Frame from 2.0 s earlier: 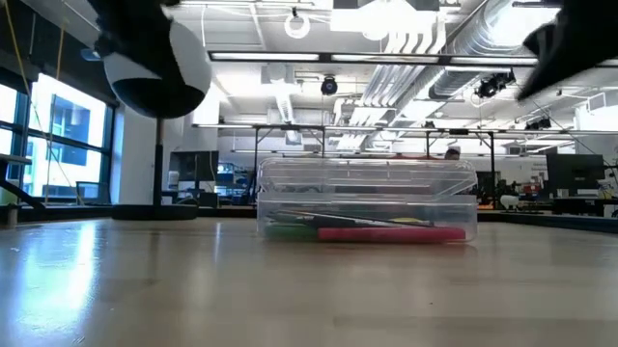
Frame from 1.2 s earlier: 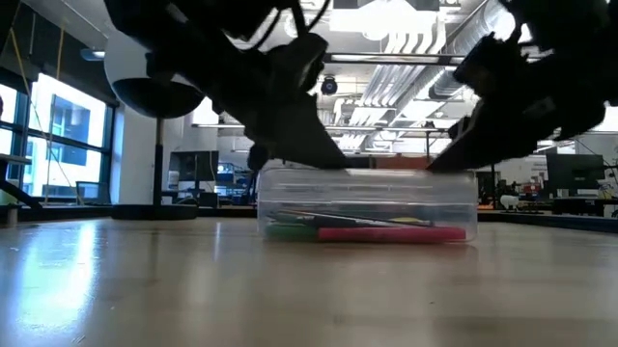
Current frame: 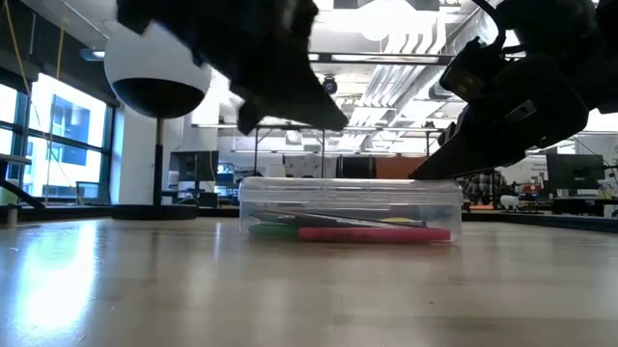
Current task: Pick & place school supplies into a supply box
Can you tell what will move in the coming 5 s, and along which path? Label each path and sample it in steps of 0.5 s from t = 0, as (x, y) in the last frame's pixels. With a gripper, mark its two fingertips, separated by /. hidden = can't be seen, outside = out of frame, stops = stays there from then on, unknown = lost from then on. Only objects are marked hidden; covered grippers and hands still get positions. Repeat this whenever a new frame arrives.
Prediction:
clear plastic supply box: (351, 210) (351, 210) (364, 211) (375, 211) (375, 211) (373, 211) (354, 211) (342, 210) stops
robot's left gripper: (343, 133)/(343, 133) (356, 196)/(356, 196) (345, 217)/(345, 217) (289, 122)/(289, 122) (283, 169)/(283, 169) (290, 188)/(290, 188) (281, 185)/(281, 185) (231, 30)/(231, 30) (118, 16)/(117, 16) (110, 34)/(110, 33) (107, 77)/(104, 76)
robot's right gripper: (425, 211)/(425, 211) (424, 210)/(424, 210) (425, 208)/(425, 208) (427, 160)/(427, 160) (452, 168)/(452, 168) (453, 197)/(453, 197) (485, 184)/(485, 184) (484, 93)/(484, 93) (527, 25)/(527, 25) (530, 34)/(530, 34) (509, 64)/(509, 64)

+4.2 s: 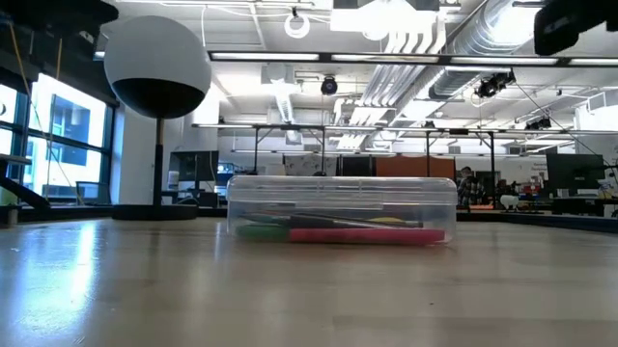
robot's left gripper: (115, 7)/(114, 6) (111, 38)/(110, 38) (112, 81)/(109, 80) (111, 80)/(107, 79) stops
robot's right gripper: outside (532, 32)/(532, 32) (492, 86)/(492, 86) stops

